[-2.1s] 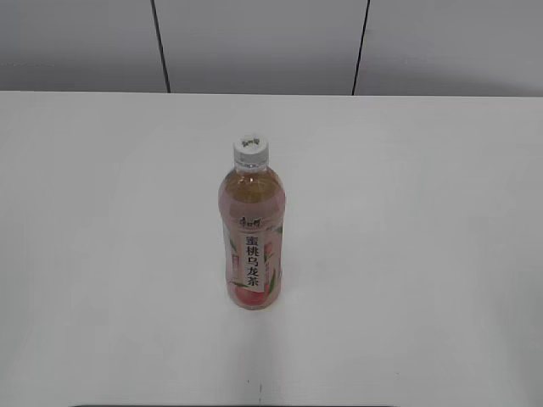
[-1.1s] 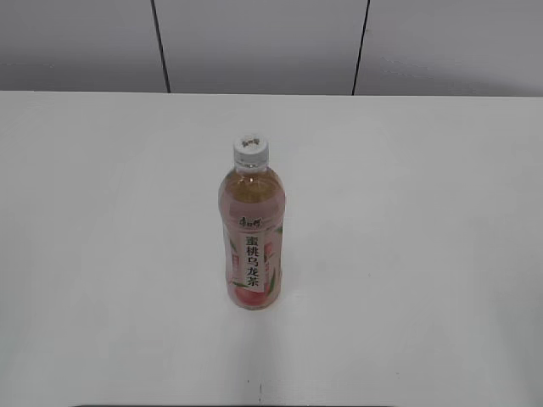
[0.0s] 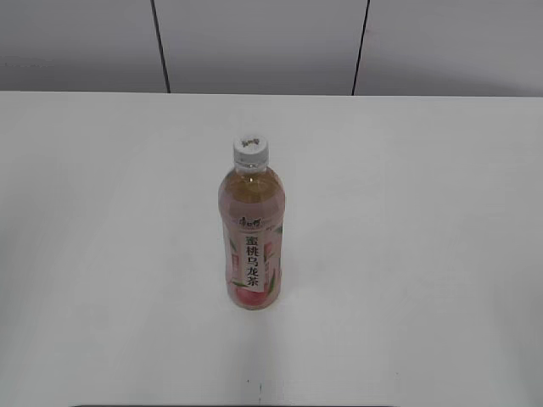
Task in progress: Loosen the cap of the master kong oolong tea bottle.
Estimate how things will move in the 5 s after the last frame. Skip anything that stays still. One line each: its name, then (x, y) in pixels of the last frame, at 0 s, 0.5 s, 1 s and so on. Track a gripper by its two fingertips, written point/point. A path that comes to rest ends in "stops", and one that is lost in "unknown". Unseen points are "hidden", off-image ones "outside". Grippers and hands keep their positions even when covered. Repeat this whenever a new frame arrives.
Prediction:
robot's left gripper: outside outside outside/(8, 51) (26, 105)/(48, 107) (105, 160)/(122, 171) (119, 172)/(155, 204) (138, 184)/(167, 223) (195, 172)/(219, 219) (215, 187)/(238, 230) (253, 182)/(274, 224) (273, 179)/(293, 219)

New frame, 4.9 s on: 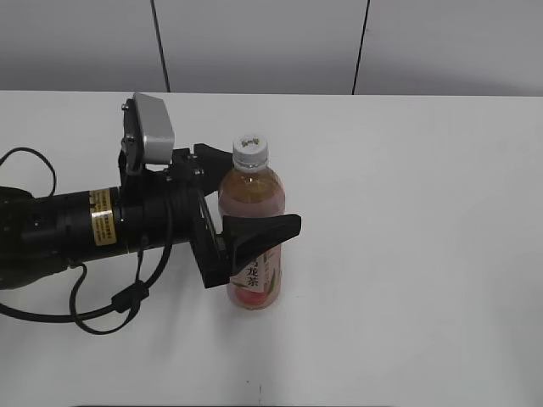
robot's left gripper: (274, 176)/(295, 217) (273, 191)/(292, 229) (273, 193)/(290, 222) stops
robot's right gripper: outside outside outside outside outside outside (491, 110)/(521, 100) (417, 83)/(444, 71) (314, 68)/(345, 56) (262, 90)/(299, 78) (224, 125)/(269, 111)

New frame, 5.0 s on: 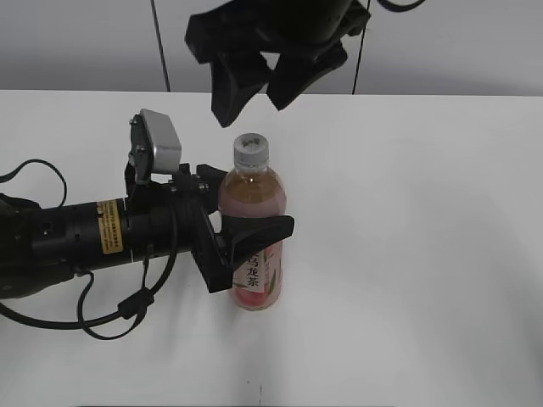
robot's right gripper: (226, 120)/(271, 106) (220, 137)/(265, 123) (227, 149)/(267, 135) (222, 150)/(262, 138) (222, 152)/(263, 140) (227, 163)/(267, 150) (228, 155)/(263, 143) (238, 153)/(261, 143) (242, 157)/(257, 140) (252, 160)/(247, 136) (260, 159)/(238, 138)

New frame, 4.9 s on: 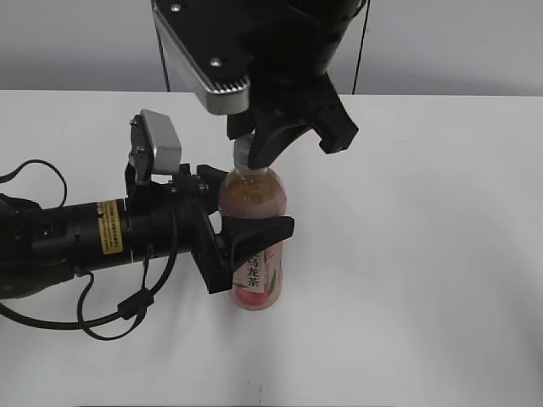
robot's right gripper: (258, 159)/(240, 137) (264, 154)/(234, 142) (263, 152)/(233, 144) (275, 153)/(238, 136) (258, 173)/(214, 128) (226, 146)/(237, 101) (240, 123)/(291, 105) (223, 145)/(275, 126) (233, 171)/(276, 152) (244, 165)/(270, 154) (250, 167)/(269, 149)

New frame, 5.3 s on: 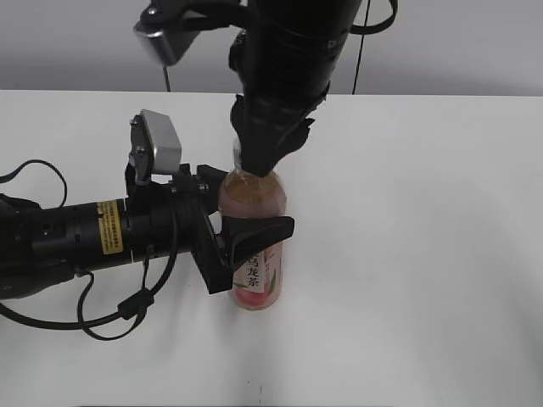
white bottle cap: (251, 150) (252, 151) (253, 151) (253, 151) (254, 151) (255, 152) (255, 152) (257, 149) (268, 128) (321, 95) (426, 100)
robot's right gripper: (258, 168)/(264, 145) (271, 163)/(253, 140) (272, 153)/(242, 140) (269, 148)/(237, 143) (269, 143)/(237, 141) (269, 142)/(237, 141) (264, 142)/(233, 145) (265, 137)/(234, 139) (273, 120)/(240, 118) (347, 97)/(325, 77) (433, 120)/(437, 101)

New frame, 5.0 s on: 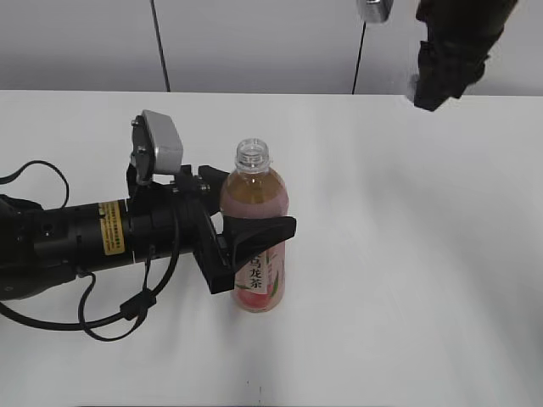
white bottle cap: (423, 88) (449, 232) (430, 263) (427, 283) stops
robot's left gripper: (274, 193)/(291, 221) (274, 193)/(291, 221) (274, 193)/(291, 221) (274, 193)/(291, 221) (274, 193)/(291, 221) (275, 193)/(294, 228) (275, 193)/(295, 231) (275, 158)/(296, 198) (271, 119)/(294, 161) (260, 83)/(286, 123) (238, 39)/(267, 75)
robot's right gripper: (430, 111)/(432, 91) (455, 258)/(467, 242) (431, 281)/(446, 267) (431, 282)/(471, 260) (536, 276)/outside outside outside outside outside outside outside

